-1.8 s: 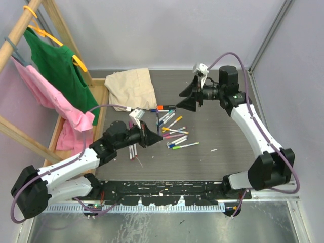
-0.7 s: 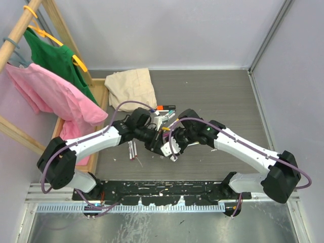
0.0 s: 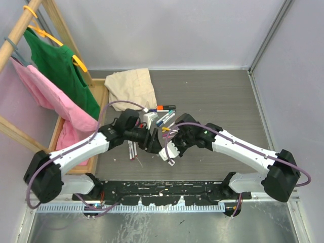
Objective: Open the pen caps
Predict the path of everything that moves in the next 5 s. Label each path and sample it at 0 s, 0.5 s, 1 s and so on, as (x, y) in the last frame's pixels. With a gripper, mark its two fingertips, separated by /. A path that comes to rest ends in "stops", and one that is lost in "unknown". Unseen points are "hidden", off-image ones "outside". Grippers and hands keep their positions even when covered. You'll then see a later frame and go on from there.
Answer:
dark blue pen: hidden hidden (163, 124) (163, 125) (162, 125) (163, 128) (164, 131) (164, 133) (163, 132) (160, 131) (157, 130)
pink shirt: (60, 107) (60, 108) (61, 109) (60, 108) (60, 107) (59, 106) (59, 104) (60, 103) (59, 104) (58, 103) (56, 101)
robot's left gripper: (158, 149)/(164, 152) (144, 130)/(152, 135) (147, 123)/(152, 121) (152, 117)/(155, 116) (151, 117)/(152, 117) (151, 118)/(152, 118) (155, 120)/(156, 121) (156, 121)/(157, 122) (152, 118)/(155, 120) (154, 119)/(155, 120) (129, 96)/(130, 96)
robot's right gripper: (171, 144)/(170, 143) (171, 137)/(171, 135) (164, 126)/(164, 124) (160, 128)/(160, 126) (160, 126)/(161, 124) (161, 135)/(161, 127) (159, 140)/(158, 133) (158, 137)/(158, 135) (157, 136)/(157, 135) (156, 135)/(156, 134) (155, 139)/(155, 138)

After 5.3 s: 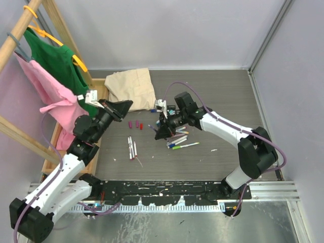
dark blue pen: (158, 132) (178, 110) (178, 110) (178, 110) (178, 110) (178, 110) (170, 122) (161, 133) (153, 143) (150, 144) (147, 145)
pink shirt: (56, 101) (61, 104) (61, 99) (60, 104) (60, 106) stops
robot's left gripper: (130, 101)/(131, 101) (143, 128)/(144, 128) (146, 127)/(147, 127) (147, 128)/(148, 128) (145, 129)/(148, 129) (145, 127)/(149, 127) (136, 128)/(143, 128) (129, 130)/(138, 130) (125, 133)/(133, 133) stops
robot's right gripper: (156, 137)/(156, 136) (173, 113)/(174, 113) (173, 113)/(174, 113) (173, 113)/(174, 113) (174, 113)/(174, 113) (173, 114)/(174, 113) (170, 119)/(171, 119) (151, 139)/(152, 139) (150, 146)/(151, 146) (148, 146)/(150, 146) (146, 145)/(149, 145)

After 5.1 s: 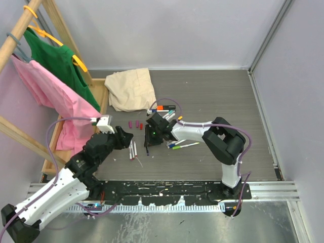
white marker with green tip: (186, 145) (186, 145) (186, 145) (186, 145) (186, 145) (186, 146) (187, 147) (186, 146) (185, 144) (174, 137) (171, 137)
green marker cap: (176, 147) (176, 147) (176, 147) (176, 147) (176, 147) (176, 148) (176, 149) (176, 148) (174, 144) (164, 133) (162, 131)
robot's left gripper: (124, 134)/(132, 134) (124, 135)/(134, 135) (131, 136)/(144, 137) (131, 135)/(144, 137) (132, 136)/(144, 138) (132, 135)/(144, 137) (132, 136)/(144, 138) (132, 136)/(144, 138) (135, 135)/(146, 137) (142, 132)/(151, 135) (148, 129)/(154, 130)
robot's right gripper: (145, 145)/(149, 145) (147, 136)/(150, 135) (166, 134)/(168, 125) (185, 147)/(184, 138) (187, 148)/(185, 141) (187, 149)/(185, 145) (187, 148)/(187, 146) (187, 147)/(187, 146) (185, 145)/(184, 143) (173, 138)/(173, 136) (170, 138)/(170, 137)

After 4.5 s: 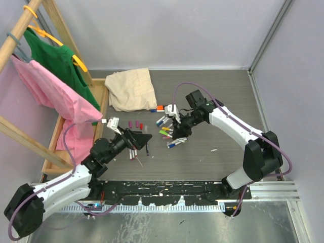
white marker with green tip: (173, 137) (171, 137) (170, 137) (170, 136) (171, 136) (170, 138) (169, 137) (167, 138) (165, 139) (169, 136) (175, 126)
green marker cap: (163, 133) (162, 131) hidden hidden hidden (157, 127) (157, 125) (148, 116) (138, 107) (131, 100) hidden
robot's left gripper: (142, 132)/(151, 134) (149, 129)/(155, 129) (156, 128)/(162, 127) (162, 128)/(166, 126) (164, 127)/(164, 127) (161, 127)/(162, 127) (162, 126)/(163, 126) (162, 126)/(163, 127) (140, 104)/(141, 105) (139, 108)/(139, 108) (145, 125)/(146, 125)
robot's right gripper: (173, 138)/(172, 136) (170, 138)/(170, 136) (169, 136)/(169, 134) (169, 136)/(169, 134) (169, 136)/(169, 134) (169, 139)/(169, 131) (168, 141)/(166, 134) (165, 139)/(165, 138) (164, 141)/(163, 141) (168, 138)/(168, 137) (173, 128)/(173, 127)

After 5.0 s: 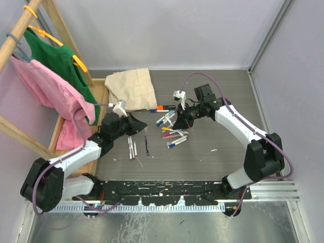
white marker with green tip: (175, 127) (176, 125) (176, 125) (176, 125) (176, 125) (175, 125) (174, 127) (162, 142) (156, 145) (153, 146) (149, 146)
pink shirt: (59, 104) (61, 99) (61, 95) (61, 103) (60, 104) (60, 105) (61, 106) stops
robot's left gripper: (145, 125)/(146, 125) (150, 128)/(151, 128) (151, 131)/(152, 131) (149, 130)/(152, 130) (149, 130)/(152, 130) (147, 128)/(151, 128) (138, 131)/(146, 131) (130, 132)/(143, 133) (125, 131)/(138, 133) stops
robot's right gripper: (173, 128)/(173, 127) (174, 126)/(175, 125) (175, 126)/(175, 125) (175, 126)/(175, 125) (175, 126)/(175, 125) (174, 126)/(175, 125) (173, 128)/(173, 127) (161, 145)/(161, 145) (156, 148)/(157, 148) (151, 146)/(153, 146) (150, 144)/(153, 145)

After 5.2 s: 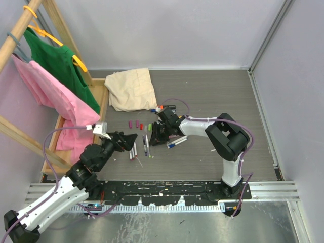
robot's left gripper: (124, 132)/(136, 133) (126, 135)/(139, 136) (131, 135)/(144, 136) (131, 135)/(144, 136) (131, 136)/(144, 136) (131, 135)/(144, 136) (131, 135)/(143, 136) (131, 136)/(143, 136) (131, 135)/(143, 136) (131, 135)/(143, 136) (133, 135)/(145, 137)
robot's right gripper: (150, 144)/(153, 145) (153, 129)/(155, 129) (170, 115)/(172, 108) (180, 138)/(178, 128) (181, 146)/(177, 140) (179, 148)/(177, 144) (179, 147)/(177, 143) (179, 145)/(177, 142) (179, 145)/(178, 143) (180, 144)/(179, 143) (178, 142)/(177, 141)

